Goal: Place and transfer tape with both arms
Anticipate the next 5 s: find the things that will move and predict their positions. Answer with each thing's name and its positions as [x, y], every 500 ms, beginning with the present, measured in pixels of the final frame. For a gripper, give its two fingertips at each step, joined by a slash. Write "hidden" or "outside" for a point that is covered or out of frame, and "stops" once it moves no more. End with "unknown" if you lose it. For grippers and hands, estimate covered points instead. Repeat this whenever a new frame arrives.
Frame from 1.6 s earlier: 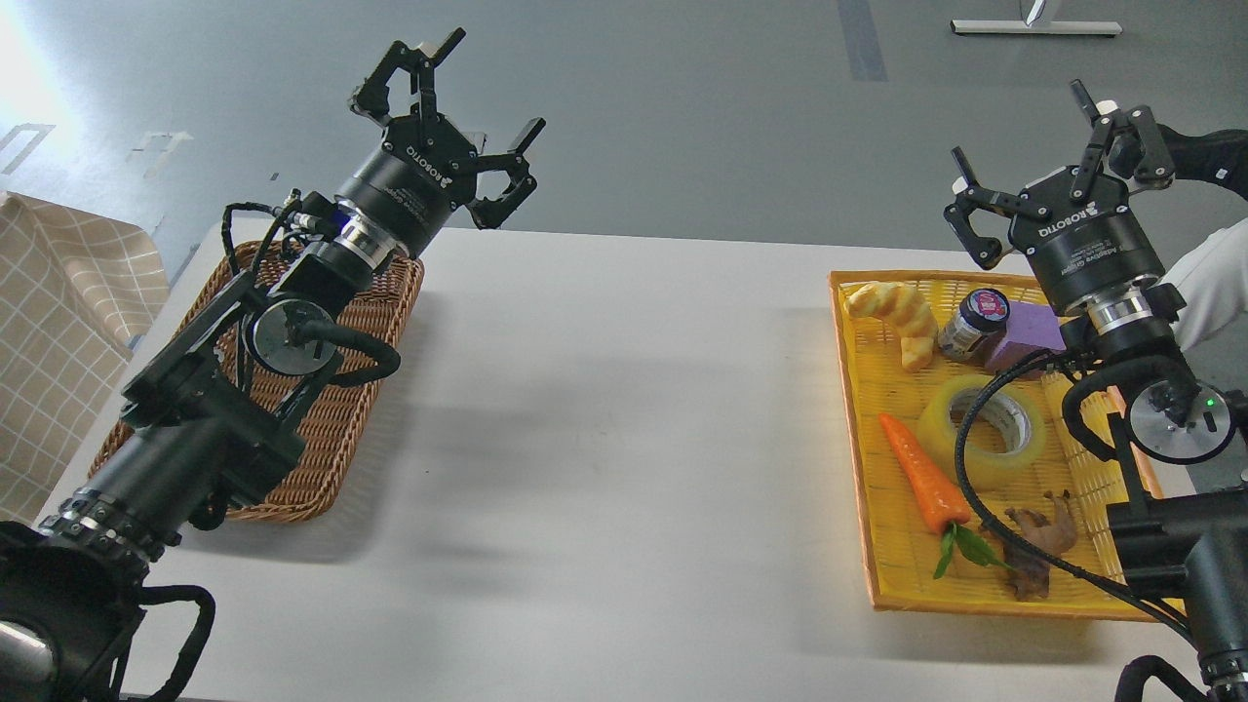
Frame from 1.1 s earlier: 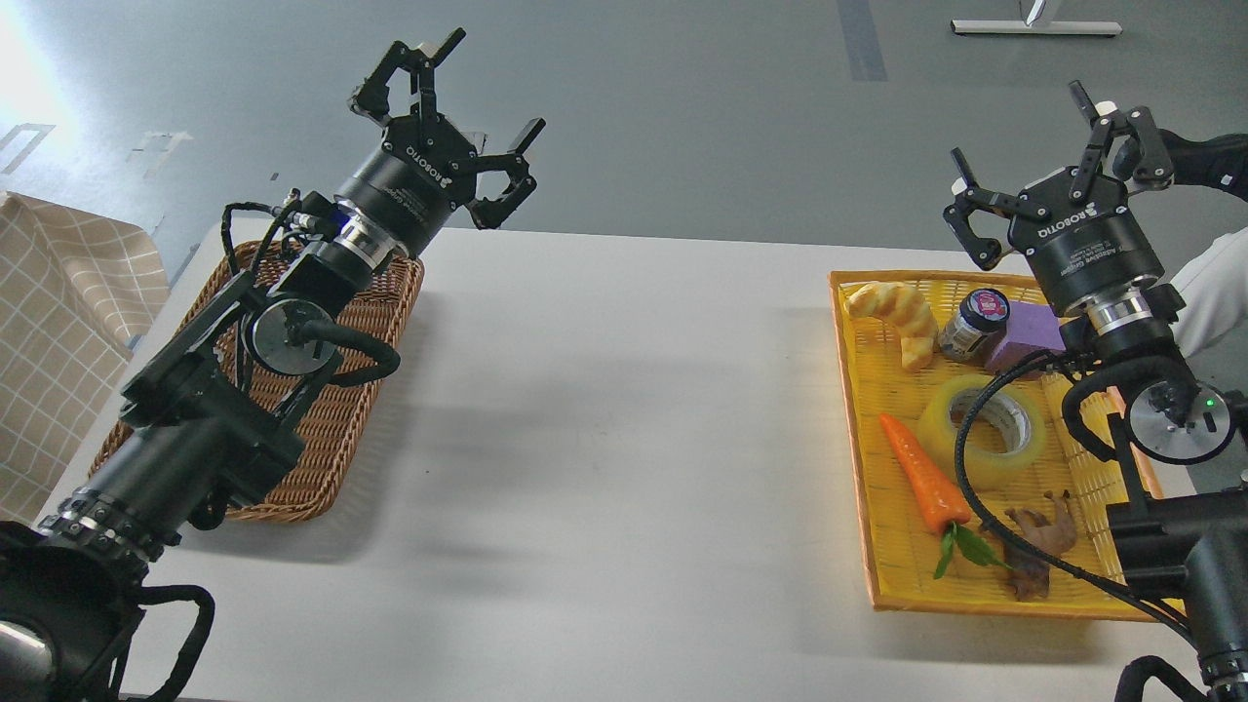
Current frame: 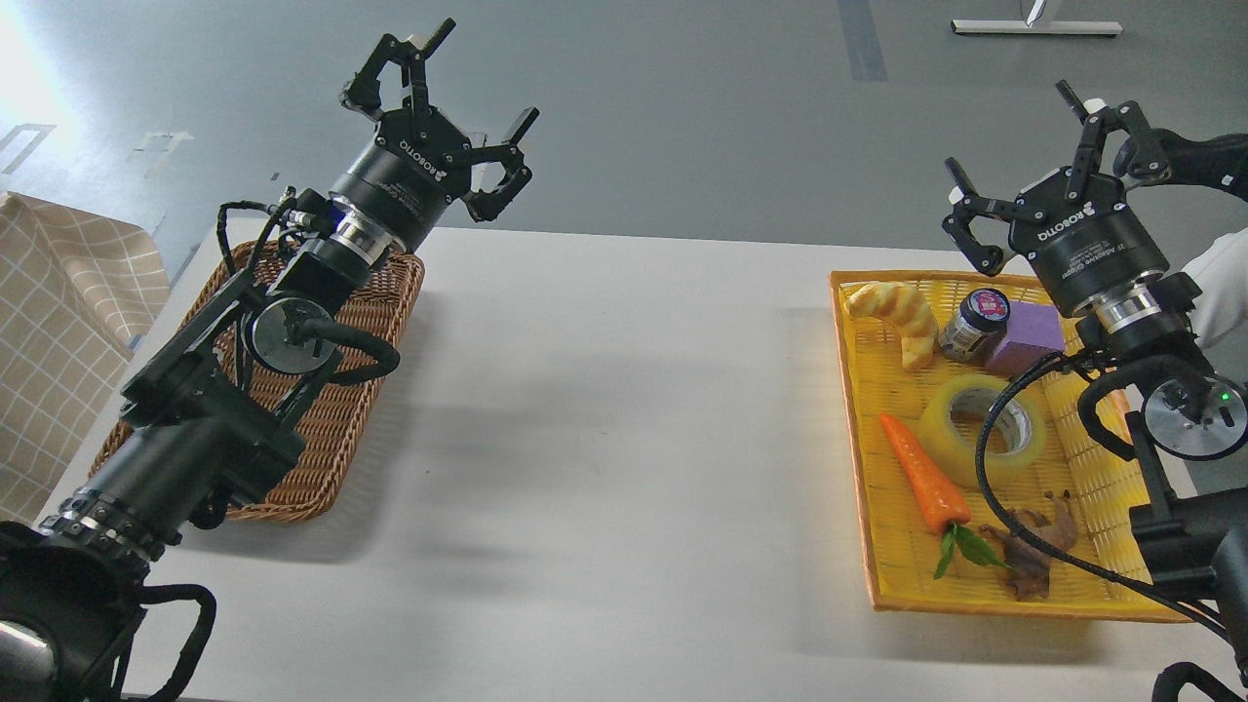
yellow tape roll: [983, 429] [983, 429] [983, 429] [983, 429] [983, 429] [982, 429] [981, 429] [981, 418] [981, 377] [981, 336] [876, 284]
robot's right gripper: [1054, 89]/[953, 159] [1006, 107]/[952, 194] [950, 153]/[965, 219] [1015, 252]/[1073, 290] [1060, 314]/[1139, 333] [1032, 388]/[1113, 393] [1010, 419]/[1073, 421] [1001, 417]/[1048, 418] [1023, 426]/[1023, 426] [1023, 337]/[1023, 337] [968, 223]/[968, 223]

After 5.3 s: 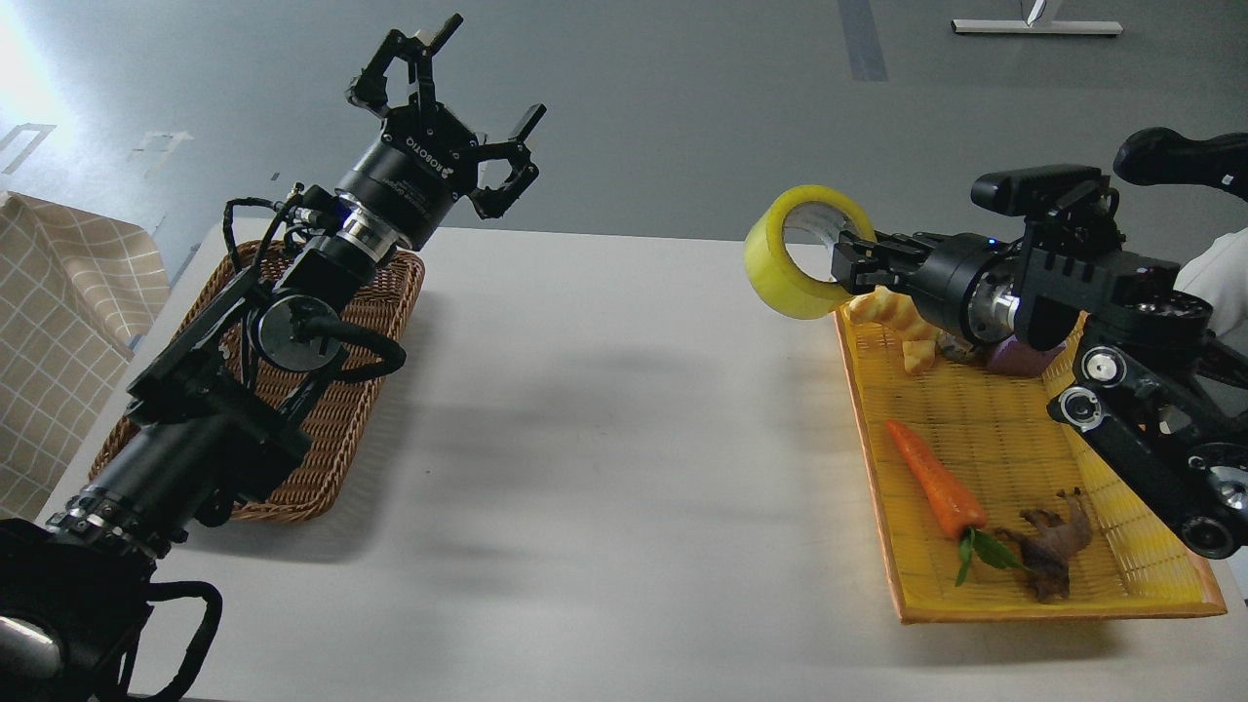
yellow tape roll: [809, 252] [696, 316] [649, 359] [633, 383] [631, 395] [631, 404] [636, 404] stops
robot's right gripper: [852, 237]/[852, 237] [726, 300]/[726, 300] [679, 350]/[679, 350] [665, 372]/[665, 372] [657, 385]/[657, 385] [662, 386]/[662, 386] [661, 388]/[671, 384] [655, 391]/[682, 382] [637, 395]/[697, 375] [605, 377]/[672, 354] [674, 290]/[745, 273]

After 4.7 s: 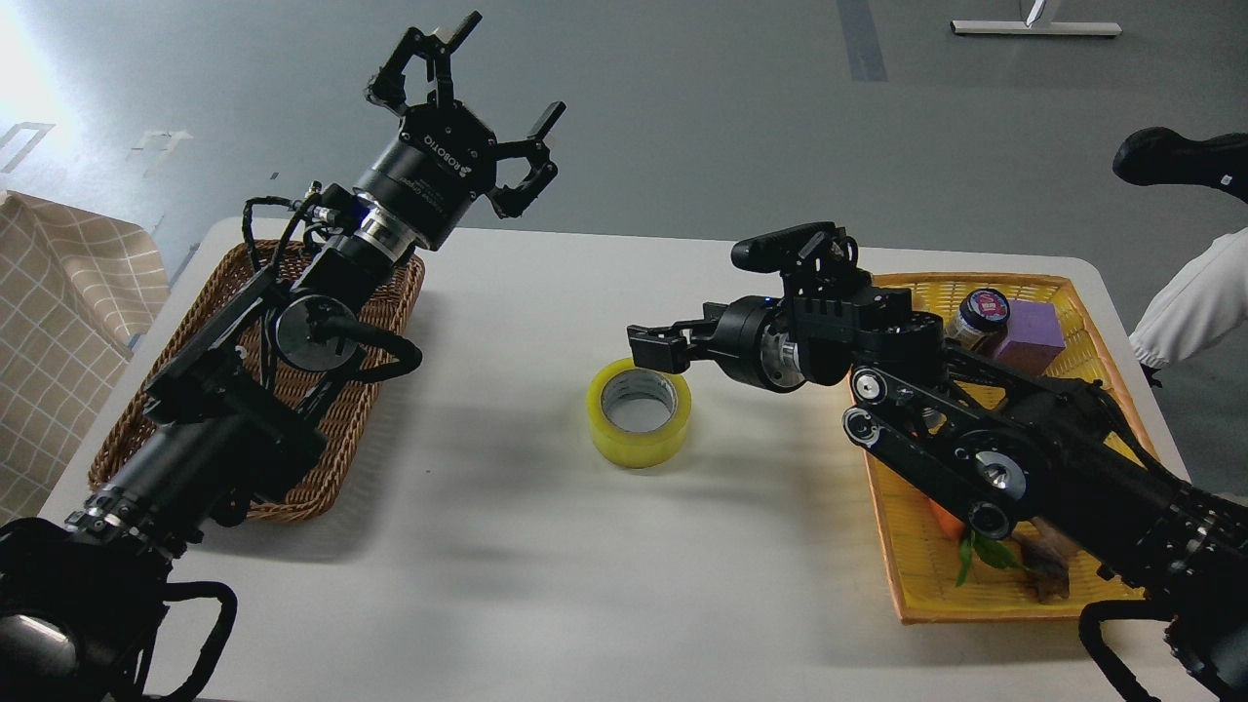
robot's left gripper: [473, 21]/[551, 101] [473, 22]/[551, 102] [467, 21]/[544, 102] [471, 6]/[547, 90] [530, 24]/[566, 113] [597, 54]/[598, 134] [651, 108]/[615, 159] [696, 200]/[636, 211] [676, 284]/[614, 250] [667, 358]/[612, 312] [656, 389]/[602, 343]
robot's right gripper: [630, 337]/[699, 316] [729, 218]/[799, 221] [847, 95]/[867, 162] outside/[938, 76] [1129, 6]/[1004, 75] [1155, 50]/[1027, 104] [1156, 57]/[1029, 110] [1157, 59]/[1030, 112] [1153, 92]/[1030, 141] [1152, 98]/[1029, 146] [1150, 104]/[1028, 152]

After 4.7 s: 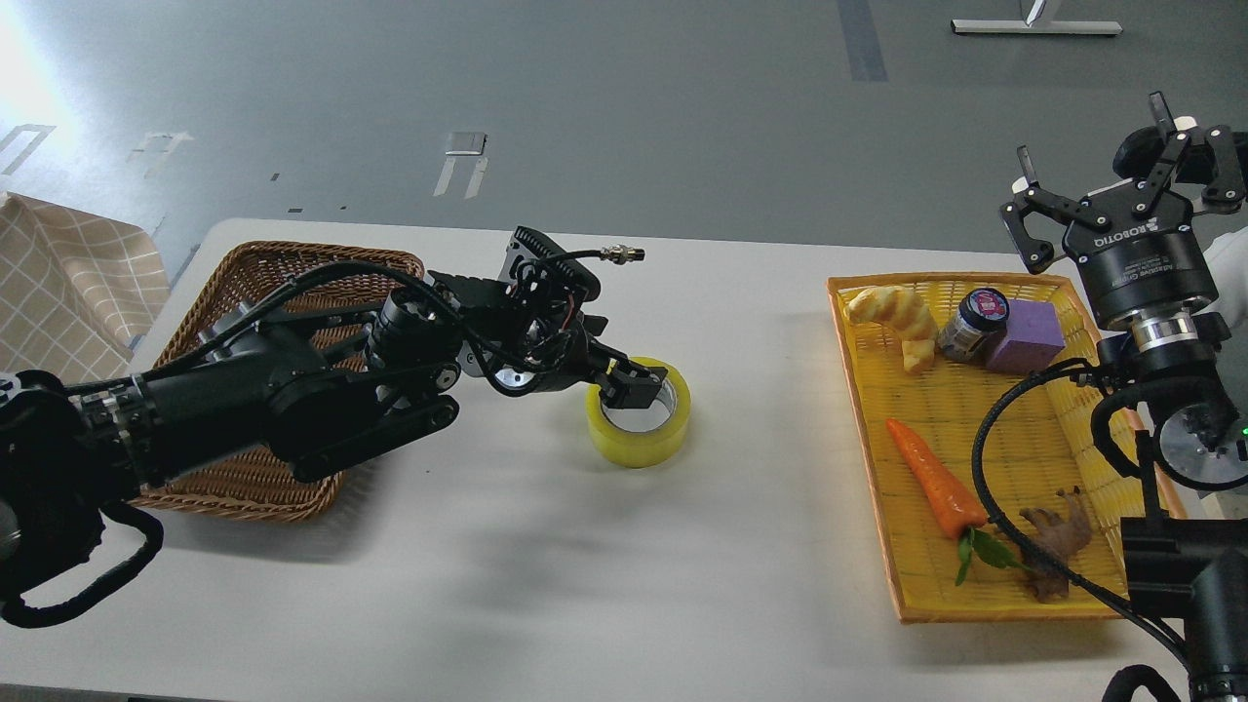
yellow tape roll: [640, 411] [640, 411] [640, 411] [640, 411] [637, 414] [650, 360] [563, 273] [424, 241] [339, 284] [289, 343] [279, 354]
robot's left gripper: [664, 374]/[609, 327] [648, 390]/[594, 345] [641, 386]/[594, 349] [635, 401]/[596, 369] [613, 383]/[613, 383] [634, 346]/[634, 346] [544, 230]/[544, 230] [389, 202]/[389, 202] [297, 279]/[297, 279] [255, 316]/[255, 316] [232, 336]/[232, 336]
robot's right gripper: [1151, 99]/[1029, 147] [1149, 108]/[1028, 155] [1148, 113]/[1028, 160] [1148, 113]/[1027, 160] [1148, 114]/[1028, 161] [1147, 117]/[1027, 164] [1147, 119]/[1027, 165] [1125, 126]/[1008, 171] [1108, 128]/[993, 173] [1102, 139]/[990, 183] [1102, 140]/[990, 184]

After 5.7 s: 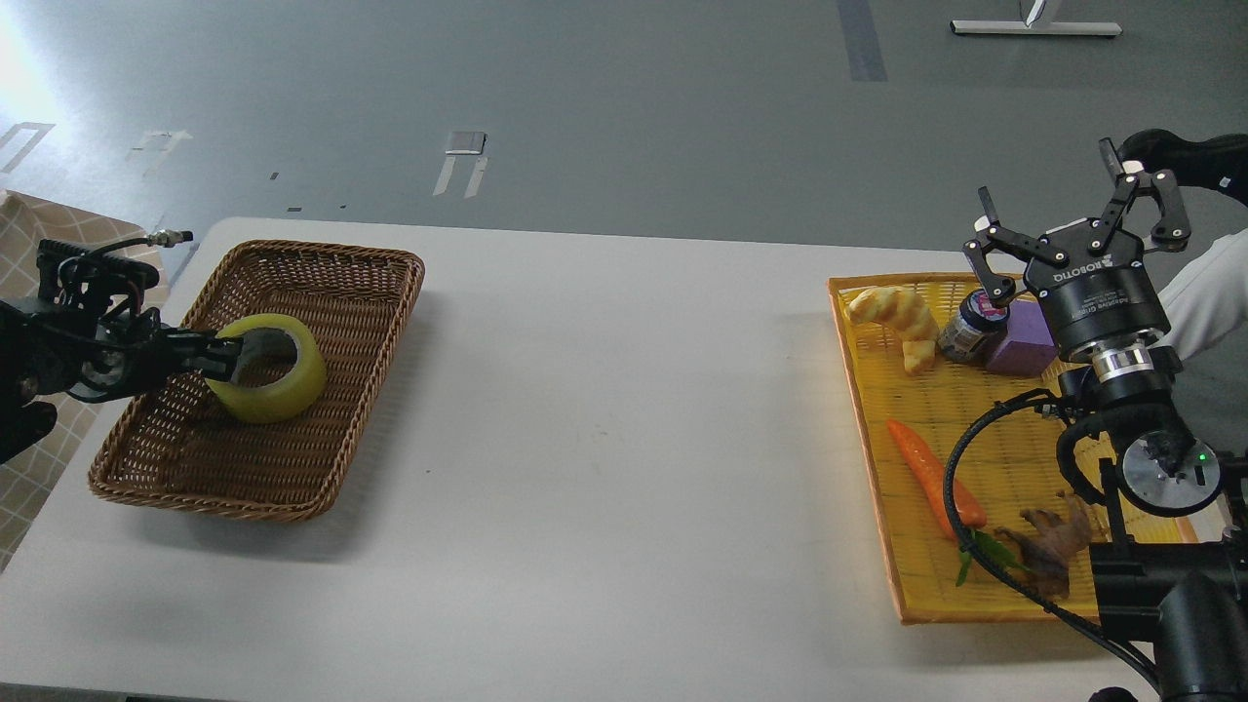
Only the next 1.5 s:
robot's left gripper: [251, 348]/[203, 335] [270, 325]/[210, 315] [350, 92]/[302, 131] outside
robot's right gripper: [1101, 145]/[989, 188] [1101, 145]/[989, 189] [1105, 138]/[992, 182] [1112, 114]/[995, 161]

